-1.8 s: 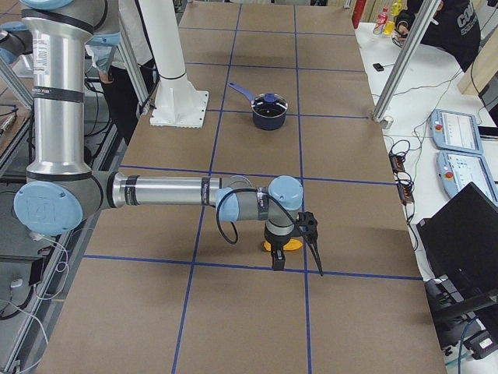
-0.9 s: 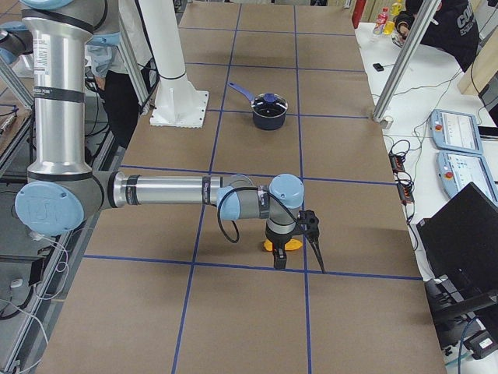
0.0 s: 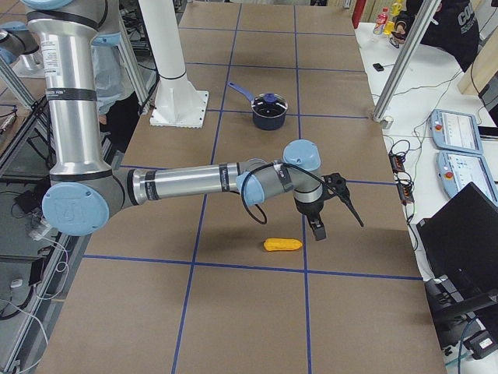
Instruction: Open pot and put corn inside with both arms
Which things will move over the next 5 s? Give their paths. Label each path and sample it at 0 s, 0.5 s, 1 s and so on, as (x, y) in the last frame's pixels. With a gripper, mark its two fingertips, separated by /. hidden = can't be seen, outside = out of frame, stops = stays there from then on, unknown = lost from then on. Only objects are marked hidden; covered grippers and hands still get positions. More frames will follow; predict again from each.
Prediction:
robot's left gripper: outside/(290, 1) outside/(297, 2) (306, 21)/(301, 27) (294, 41)/(294, 47) (280, 61)/(282, 69) (268, 83)/(270, 94) (265, 92)/(266, 103) (265, 93)/(266, 104) (266, 94)/(267, 105) (268, 96)/(269, 106) (269, 98)/(269, 106)
robot's right gripper: (308, 216)/(318, 239) (313, 199)/(322, 222) (311, 189)/(316, 210) (306, 196)/(310, 218) (302, 210)/(308, 232) (302, 216)/(308, 237) stops

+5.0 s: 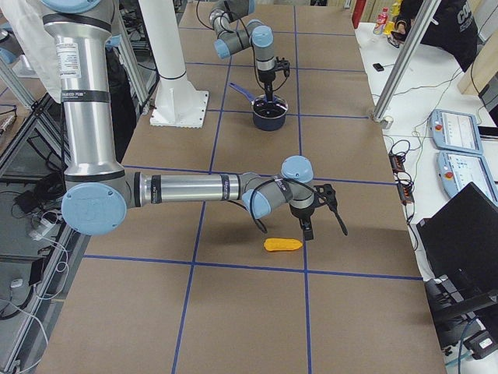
glass lid with blue knob: (269, 104) (270, 84) (271, 65) (271, 50) (271, 44) (271, 42) (270, 45) stops
robot's left gripper: (269, 98)/(269, 106) (271, 85)/(271, 92) (271, 53)/(268, 59) (272, 30)/(267, 36) (270, 30)/(265, 35) (272, 40)/(267, 45) (272, 41)/(266, 46) (273, 39)/(265, 46) (287, 18)/(280, 24) outside outside
robot's right gripper: (302, 216)/(308, 238) (302, 216)/(308, 237) (302, 216)/(308, 238) (302, 216)/(307, 238) (302, 216)/(307, 238) (302, 216)/(308, 238) (302, 216)/(308, 237) (302, 216)/(307, 238) (299, 220)/(304, 242) (288, 225)/(290, 247) (280, 229)/(283, 251)

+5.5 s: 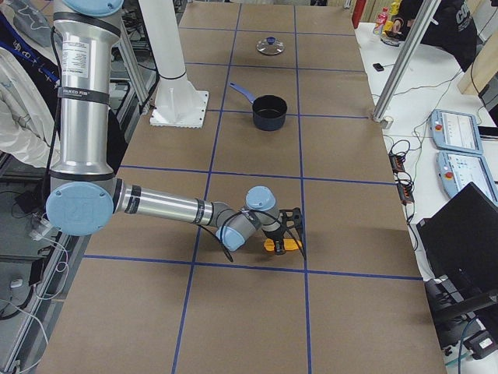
yellow corn cob: (282, 245) (286, 198) (289, 151) (288, 117) (280, 114) (271, 111) hidden hidden hidden hidden (268, 114)
robot's left gripper: outside outside outside outside outside outside outside outside/(280, 0) outside/(278, 1) outside/(276, 3) outside/(274, 5)
robot's right gripper: (282, 238)/(283, 252) (292, 213)/(293, 221) (302, 154)/(302, 162) (285, 107)/(283, 113) (273, 99)/(271, 105) (271, 101)/(269, 106) (275, 93)/(272, 106) (294, 104)/(292, 118) (316, 137)/(321, 153) (313, 191)/(324, 212) (278, 242)/(285, 269)

